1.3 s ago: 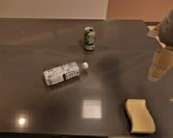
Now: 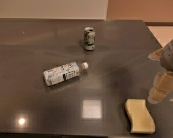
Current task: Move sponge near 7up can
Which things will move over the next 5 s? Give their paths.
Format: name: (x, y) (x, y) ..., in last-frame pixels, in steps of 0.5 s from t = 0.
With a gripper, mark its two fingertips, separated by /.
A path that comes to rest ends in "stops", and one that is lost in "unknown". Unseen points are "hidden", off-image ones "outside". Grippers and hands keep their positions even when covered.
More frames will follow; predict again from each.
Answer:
yellow sponge: (140, 116) (140, 116) (140, 116) (140, 116) (139, 118) (137, 114) (135, 104) (125, 81) (114, 58) (105, 46) (100, 40)
robot gripper: (149, 57)/(152, 102) (144, 71)/(153, 121) (140, 82)/(154, 133) (137, 91)/(152, 137) (135, 100)/(147, 135) (136, 99)/(145, 127) (134, 90)/(142, 116) (126, 68)/(132, 92) (116, 48)/(120, 69) (108, 38)/(109, 55) (102, 34)/(103, 47)

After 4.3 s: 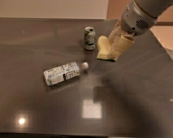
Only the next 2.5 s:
yellow sponge: (106, 49) (102, 42) (100, 40) (100, 41) stops
robot gripper: (109, 40)/(112, 58) (104, 35)/(105, 50) (102, 34)/(102, 46) (102, 35)/(101, 46) stops

